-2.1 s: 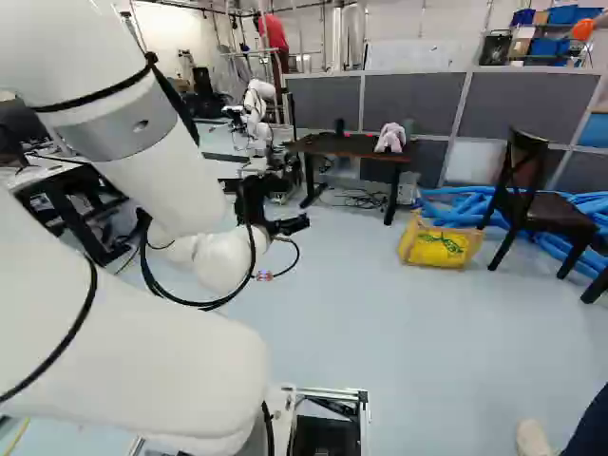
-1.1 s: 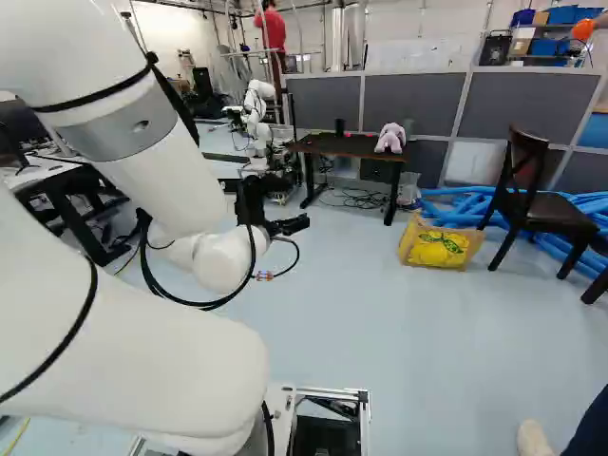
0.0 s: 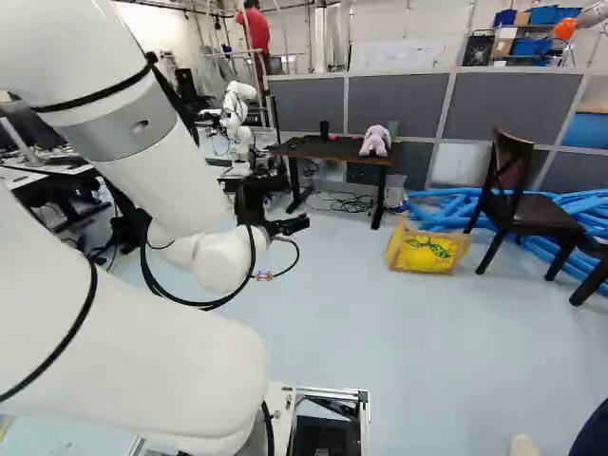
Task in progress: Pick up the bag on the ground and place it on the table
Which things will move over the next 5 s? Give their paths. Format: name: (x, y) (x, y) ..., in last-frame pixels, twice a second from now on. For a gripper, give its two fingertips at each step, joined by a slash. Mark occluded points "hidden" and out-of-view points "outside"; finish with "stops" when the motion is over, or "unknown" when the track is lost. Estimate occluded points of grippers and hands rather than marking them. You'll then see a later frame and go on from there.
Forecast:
yellow lemon-print tote bag: (427, 249) (406, 251) (389, 255) (374, 260) (357, 268) (346, 277) (341, 288) (335, 299) (334, 309) (333, 318) (332, 328)

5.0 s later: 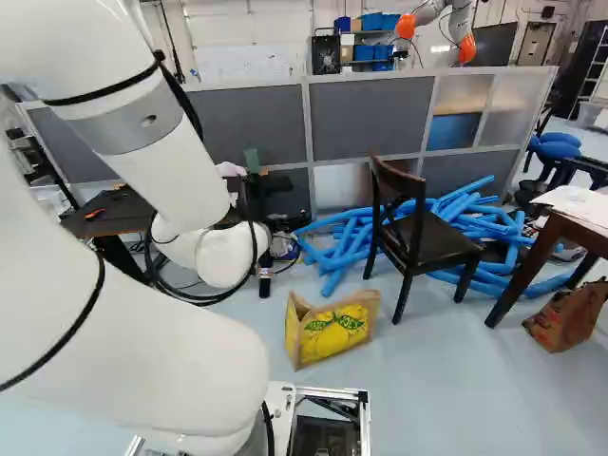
black robot gripper: (310, 221)/(306, 214) (315, 220)/(310, 212) (323, 220)/(318, 213) (330, 223)/(325, 218) (334, 229)/(328, 222) (337, 235)/(331, 229) (341, 244)/(335, 236) (345, 252)/(339, 245) (347, 260)/(341, 251) (349, 267)/(342, 258) (350, 275)/(343, 265)

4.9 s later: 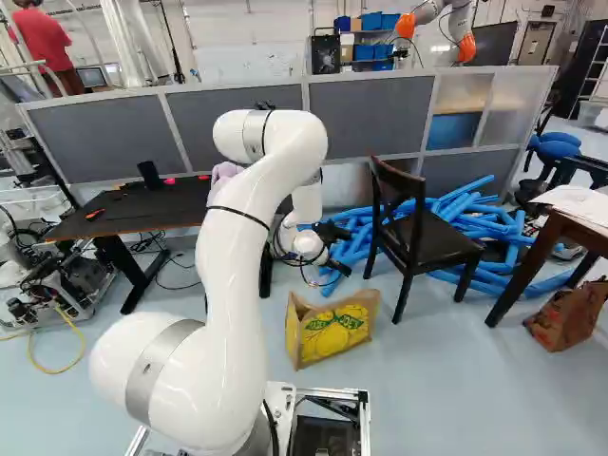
yellow lemon-print tote bag: (332, 328) (332, 328) (332, 328) (332, 328) (332, 328) (332, 328) (331, 327) (331, 326) (330, 324) (327, 319) (323, 316)
black robot gripper: (350, 274)/(343, 264) (351, 281)/(344, 271) (352, 290)/(343, 279) (349, 301)/(340, 290) (344, 312)/(335, 298) (338, 322)/(331, 306) (334, 327)/(328, 314) (330, 323)/(329, 319) (328, 318)/(327, 315) (326, 314)/(325, 311) (323, 309)/(322, 306)

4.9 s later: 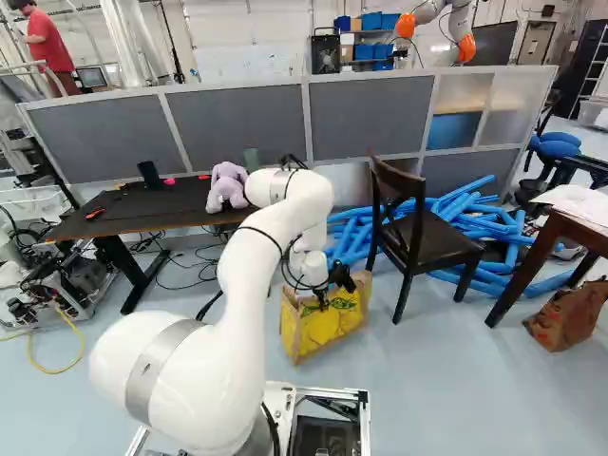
yellow lemon-print tote bag: (324, 316) (320, 313) (317, 311) (313, 311) (308, 311) (305, 313) (301, 314) (298, 312) (295, 311) (292, 306) (291, 301)
black robot gripper: (324, 310)/(323, 307) (321, 306)/(320, 303) (319, 304)/(318, 301) (316, 303)/(315, 300) (313, 303)/(312, 301) (310, 305)/(309, 302) (307, 305)/(306, 303) (305, 303)/(304, 300) (303, 300)/(302, 297) (301, 295)/(300, 293) (299, 290)/(298, 287)

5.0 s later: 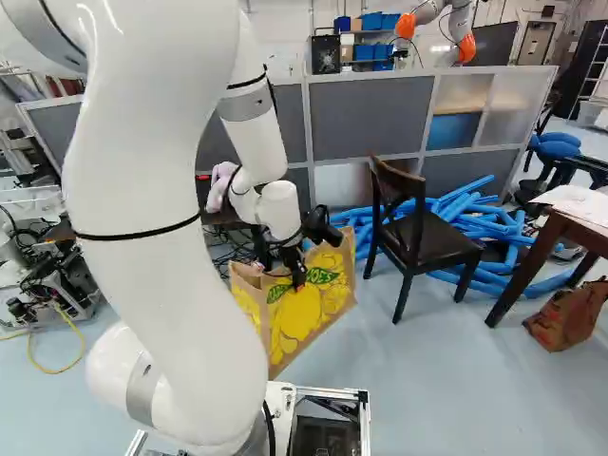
yellow lemon-print tote bag: (291, 301) (290, 294) (289, 285) (287, 276) (286, 267) (283, 258) (280, 248) (277, 237) (276, 231) (275, 226) (274, 223)
black robot gripper: (299, 290)/(298, 287) (299, 283)/(298, 280) (299, 275)/(298, 272) (298, 267)/(297, 264) (296, 258)/(295, 255) (293, 248)/(292, 245) (290, 238)/(289, 235) (288, 224)/(287, 221) (287, 217)/(286, 214) (286, 211)/(286, 209) (286, 208)/(285, 205)

